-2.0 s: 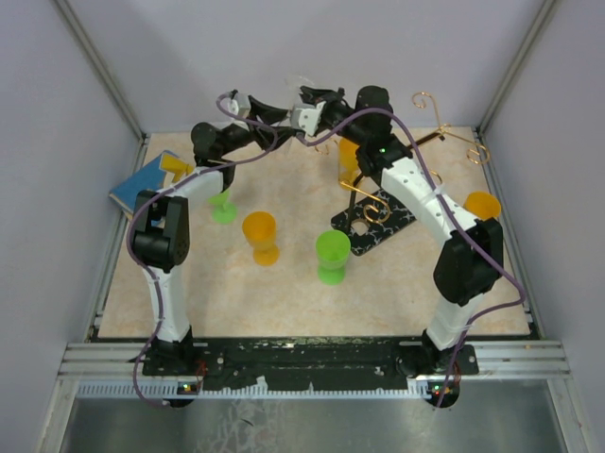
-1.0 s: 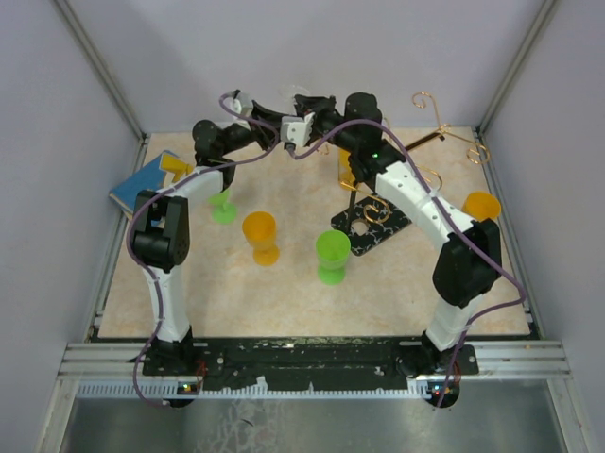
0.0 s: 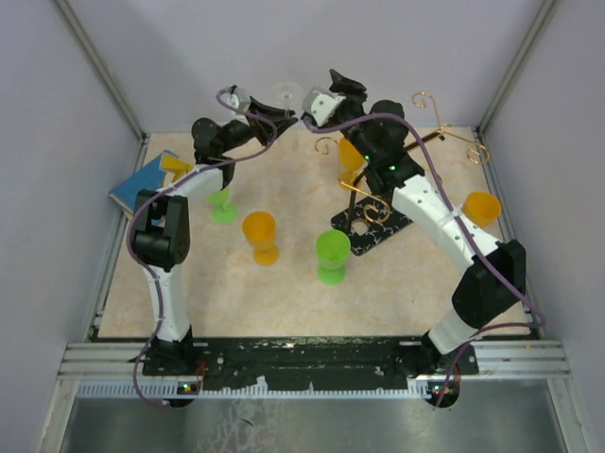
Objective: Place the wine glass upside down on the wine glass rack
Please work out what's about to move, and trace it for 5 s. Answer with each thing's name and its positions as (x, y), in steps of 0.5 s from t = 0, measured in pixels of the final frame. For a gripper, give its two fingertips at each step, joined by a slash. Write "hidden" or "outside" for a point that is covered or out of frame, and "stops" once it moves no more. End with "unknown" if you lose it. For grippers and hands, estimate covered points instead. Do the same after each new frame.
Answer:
clear wine glass: (289, 129) (299, 153) (302, 165) (305, 167) (308, 168) (293, 144) (289, 139) stops
gold rack with black base: (386, 183) (386, 183) (386, 183) (386, 183) (386, 183) (386, 183) (386, 183) (386, 183) (385, 183) (378, 184) (365, 186)
robot's left gripper: (295, 114)/(297, 118) (303, 136)/(305, 140) (307, 151)/(309, 155) (317, 166)/(318, 171) (315, 155)/(316, 159) (299, 128)/(301, 131) (296, 122)/(298, 126) (293, 121)/(295, 125) stops
robot's right gripper: (317, 88)/(329, 71) (359, 57)/(378, 46) (365, 60)/(384, 49) (374, 54)/(394, 45) (381, 57)/(402, 49) (412, 61)/(438, 58) (427, 81)/(464, 82) (420, 97)/(455, 98) (410, 126)/(443, 128) (395, 127)/(427, 127) (381, 128)/(412, 125)

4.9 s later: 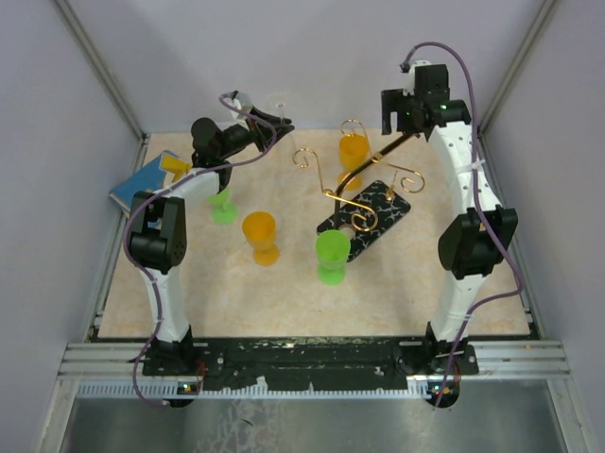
clear wine glass: (285, 138) (285, 138) (285, 138) (286, 132) (292, 133) (313, 144) (313, 145) (313, 145) (310, 143) (306, 142) (301, 143)
gold rack with black base: (367, 186) (352, 189) stops
green plastic goblet: (332, 256) (324, 264) stops
robot's left gripper: (290, 122)/(292, 125) (290, 122)/(292, 125) (290, 122)/(292, 125) (292, 110)/(294, 114) (299, 114)/(300, 118) (321, 129)/(322, 133) (321, 130)/(322, 134) (320, 131)/(321, 135) (315, 127)/(316, 131) (312, 126)/(314, 130) (306, 127)/(307, 131)
robot's right gripper: (382, 129)/(413, 126) (358, 136)/(387, 128) (355, 133)/(386, 124) (366, 114)/(401, 107) (376, 76)/(415, 70) (370, 64)/(409, 58) (396, 65)/(428, 70) (396, 89)/(422, 95) (387, 110)/(409, 114) (372, 122)/(392, 124) (361, 130)/(378, 131)

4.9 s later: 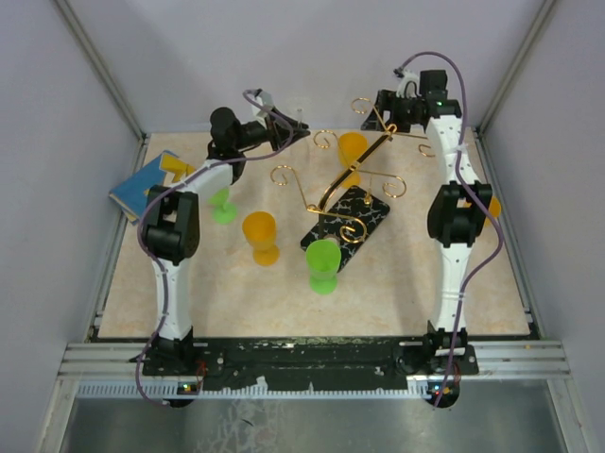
clear wine glass: (302, 143) (299, 143) (299, 143) (299, 142) (298, 140) (298, 133) (298, 133) (298, 134) (305, 137) (318, 141) (329, 146)
orange plastic goblet: (351, 158) (351, 158) (351, 157) (354, 156) (363, 152) (401, 147) (409, 153) (416, 158) stops
robot's left gripper: (307, 127)/(308, 131) (305, 128)/(306, 132) (304, 128)/(305, 131) (304, 127)/(305, 131) (303, 125)/(305, 129) (305, 117)/(306, 121) (305, 117)/(306, 121) (306, 118)/(307, 121) (310, 114)/(311, 118) (326, 127)/(327, 131) (344, 137)/(345, 141)
robot's right gripper: (361, 129)/(379, 130) (358, 139)/(374, 138) (362, 142)/(371, 141) (366, 141)/(367, 141) (376, 139)/(376, 138) (426, 132)/(427, 132) (437, 142)/(437, 142) (432, 148)/(439, 149) (435, 131)/(450, 132) (440, 101)/(455, 102) (432, 106)/(446, 106)

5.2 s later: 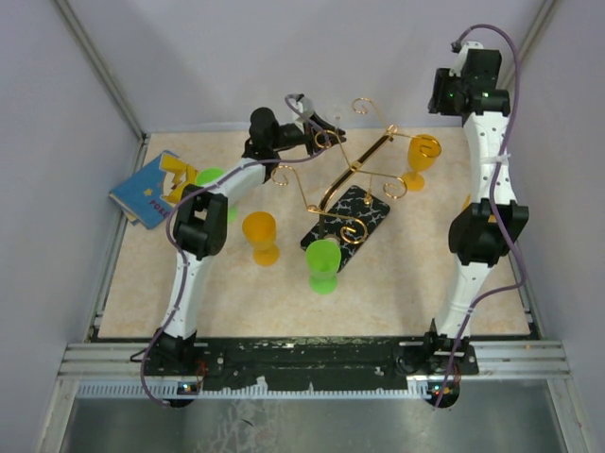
clear wine glass: (335, 148) (330, 146) (317, 142) (304, 138) (295, 135) (291, 135) (288, 137) (287, 139) (284, 139) (292, 143) (303, 142)
gold rack with black base: (350, 189) (351, 189) (350, 189) (350, 189) (350, 189) (350, 189) (347, 189) (338, 188) (332, 188) stops
robot's left gripper: (346, 135)/(347, 139) (343, 131)/(344, 135) (316, 131)/(318, 134) (309, 121)/(311, 124) (301, 118)/(303, 122) (295, 119)/(296, 122) (294, 119)/(295, 123) (293, 123)/(294, 126) (287, 122)/(289, 126) (302, 134)/(302, 138) (311, 128)/(312, 132)
robot's right gripper: (428, 106)/(443, 107) (412, 109)/(432, 109) (374, 109)/(393, 105) (368, 110)/(396, 103) (374, 106)/(409, 102) (377, 103)/(412, 102) (370, 105)/(404, 104) (341, 109)/(372, 103) (326, 111)/(354, 103) (330, 110)/(361, 102) (341, 93)/(375, 86)

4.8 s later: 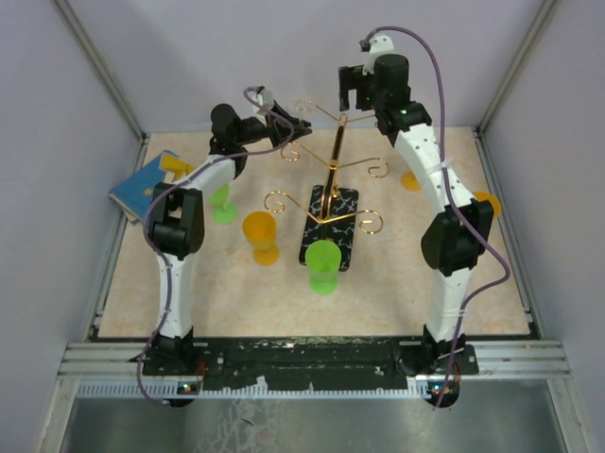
robot's left gripper: (310, 126)/(311, 130) (316, 129)/(316, 132) (322, 129)/(323, 132) (326, 125)/(327, 128) (324, 121)/(326, 124) (320, 117)/(321, 120) (308, 119)/(310, 122) (309, 127)/(310, 130) (314, 125)/(316, 128) (314, 130)/(319, 143) (305, 131)/(312, 146)
robot's right gripper: (339, 95)/(373, 88) (344, 92)/(378, 84) (345, 93)/(379, 85) (346, 94)/(381, 85) (331, 91)/(364, 80) (323, 95)/(353, 84) (322, 103)/(351, 92) (322, 103)/(352, 92) (324, 102)/(354, 92) (325, 101)/(355, 92) (331, 98)/(362, 91)

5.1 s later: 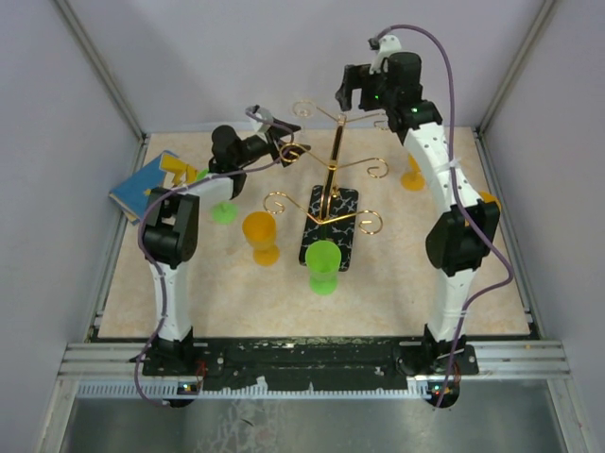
green plastic goblet: (216, 193) (216, 193) (216, 193) (216, 193) (216, 193) (216, 193) (216, 193) (216, 193) (214, 186) (196, 96) (241, 52)
robot's left gripper: (300, 129)/(310, 147) (283, 119)/(297, 141) (237, 109)/(262, 124) (194, 141)/(225, 142) (187, 197)/(217, 191) (186, 196)/(215, 189) (177, 187)/(205, 178) (195, 189)/(200, 187) (195, 184)/(195, 184) (174, 97)/(174, 97) (215, 63)/(215, 63)
robot's right gripper: (337, 95)/(369, 90) (373, 84)/(406, 85) (385, 79)/(419, 80) (385, 98)/(419, 98) (383, 108)/(417, 107) (388, 108)/(424, 106) (388, 106)/(423, 104) (391, 105)/(420, 104) (390, 101)/(417, 100) (366, 81)/(395, 85) (305, 51)/(320, 56)

